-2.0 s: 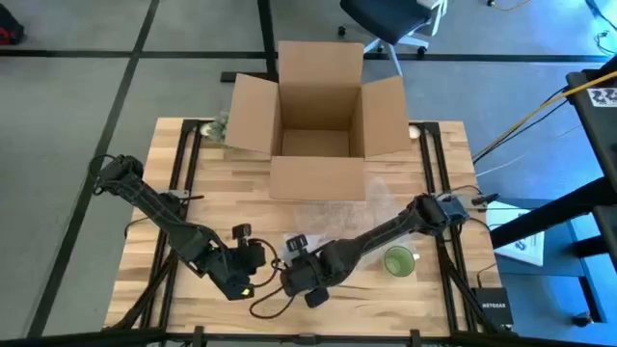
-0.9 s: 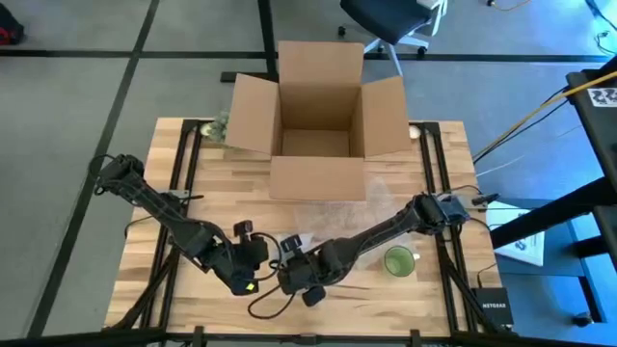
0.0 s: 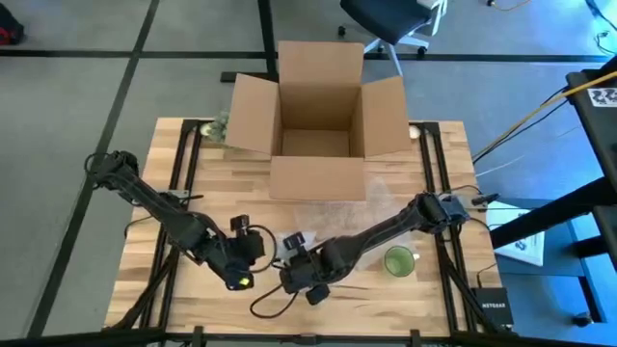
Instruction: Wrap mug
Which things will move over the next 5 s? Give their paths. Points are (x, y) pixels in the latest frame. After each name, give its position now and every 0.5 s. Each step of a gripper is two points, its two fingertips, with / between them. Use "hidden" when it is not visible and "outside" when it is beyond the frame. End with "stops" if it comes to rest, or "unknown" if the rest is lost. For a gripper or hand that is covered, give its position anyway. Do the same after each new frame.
bubble-wrapped mug: (296, 249) (296, 232) (300, 171) (319, 116) (321, 133) (323, 149) (321, 154) stops
left gripper: (265, 238)/(267, 257) (256, 224)/(259, 240) (253, 222)/(256, 238) (253, 223)/(255, 238) (253, 223)/(255, 238) (253, 223)/(255, 238) (253, 223)/(255, 239) (256, 227)/(259, 242) (263, 237)/(267, 251) (292, 242)/(292, 259) (314, 242)/(312, 259)
right gripper: (291, 254)/(294, 261) (291, 237)/(293, 245) (301, 178)/(302, 186) (319, 115)/(318, 123) (322, 129)/(320, 137) (323, 144)/(321, 152) (324, 128)/(321, 143) (335, 145)/(334, 164) (362, 212)/(365, 230) (366, 250)/(373, 268) (358, 259)/(362, 270)

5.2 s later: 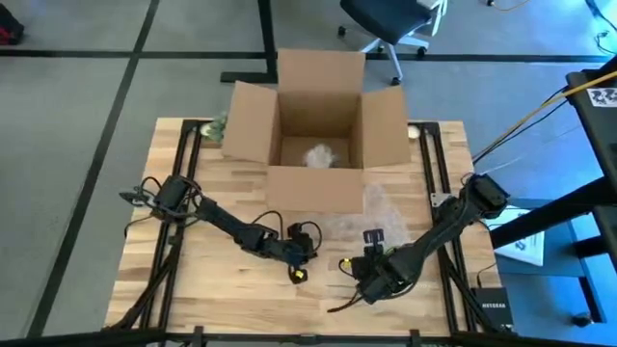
clear bubble wrap sheet: (355, 227) (344, 235) (336, 241) (329, 247) (325, 250) (326, 249) (328, 250) stops
left gripper: (317, 242)/(315, 257) (294, 260)/(293, 265) (279, 270)/(278, 273) (266, 278)/(266, 281) (264, 276)/(264, 279) (278, 258)/(278, 262) (283, 256)/(282, 260) stops
right gripper: (355, 259)/(358, 266) (364, 242)/(366, 246) (371, 234)/(373, 238) (379, 229)/(381, 233) (379, 231)/(381, 235) (366, 243)/(368, 247) (356, 254)/(358, 260) (345, 265)/(348, 274) (367, 257)/(372, 269) (388, 248)/(395, 264) (392, 251)/(399, 263)

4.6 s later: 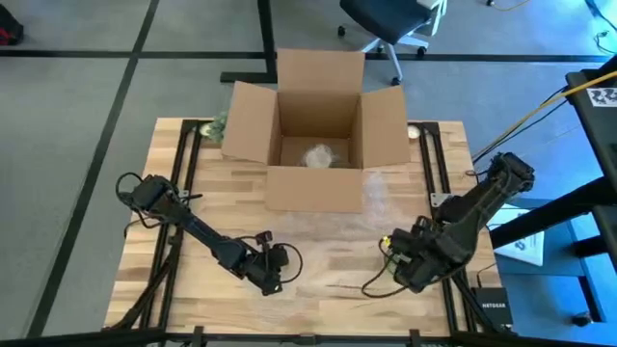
green mug: (399, 261) (399, 261) (400, 271) (379, 262) (358, 253) (336, 244) (332, 237) (329, 237) (328, 238) stops
left gripper: (286, 256)/(285, 260) (286, 255)/(285, 259) (286, 256)/(285, 260) (285, 260)/(284, 264) (284, 263)/(283, 267) (283, 267)/(282, 271) (283, 267)/(282, 271) (282, 269)/(281, 273) (281, 272)/(280, 275) stops
right gripper: (392, 247)/(400, 263) (392, 253)/(399, 263) (391, 261)/(395, 267) (373, 252)/(376, 257) (355, 242)/(357, 248) (337, 232)/(338, 238) (336, 223)/(338, 235) (354, 222)/(358, 236) (369, 235)/(375, 249) (377, 253)/(382, 263) (373, 269)/(376, 274)

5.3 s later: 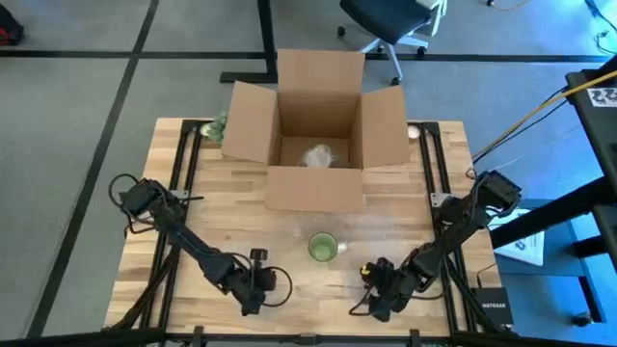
left gripper: (274, 278)/(273, 281) (270, 279)/(269, 283) (272, 275)/(272, 279) (276, 271)/(275, 275) (282, 267)/(281, 270) (295, 259)/(294, 264) (303, 255)/(302, 260) (309, 256)/(308, 261) (315, 259)/(314, 263) (325, 262)/(324, 266) (325, 261)/(324, 265)
right gripper: (367, 277)/(369, 280) (373, 271)/(376, 277) (383, 261)/(386, 268) (390, 257)/(393, 262) (391, 253)/(393, 257) (366, 253)/(367, 257) (333, 252)/(334, 256) (323, 253)/(324, 257) (323, 251)/(324, 254) (324, 250)/(325, 254) (326, 244)/(328, 258)

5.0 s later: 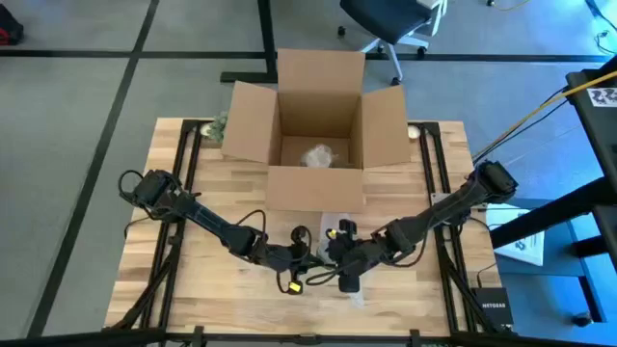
right gripper: (326, 244)/(328, 258) (331, 244)/(333, 263) (323, 247)/(325, 265) (323, 246)/(325, 264) (329, 242)/(331, 261) (320, 247)/(322, 264) (320, 245)/(322, 262) (315, 250)/(317, 267) (319, 247)/(321, 264) (322, 245)/(324, 262) (341, 257)/(345, 274)

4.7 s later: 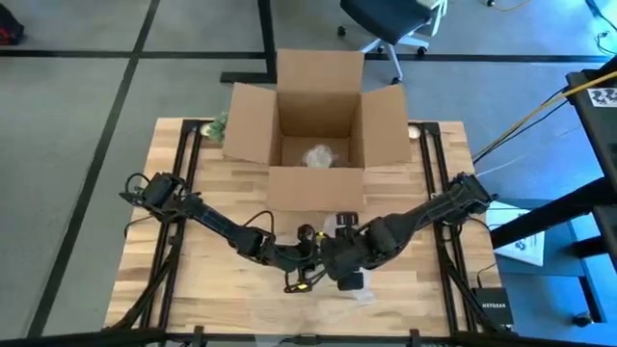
left gripper: (330, 256)/(329, 260) (328, 256)/(327, 260) (324, 250)/(324, 254) (326, 243)/(325, 249) (332, 250)/(331, 255) stops
right gripper: (324, 244)/(326, 261) (353, 266)/(358, 283) (353, 264)/(360, 281) (337, 254)/(344, 270) (331, 252)/(338, 267) (330, 252)/(337, 267) (328, 251)/(333, 266) (326, 250)/(330, 265) (325, 251)/(329, 266) (330, 245)/(333, 262) (326, 249)/(329, 265)

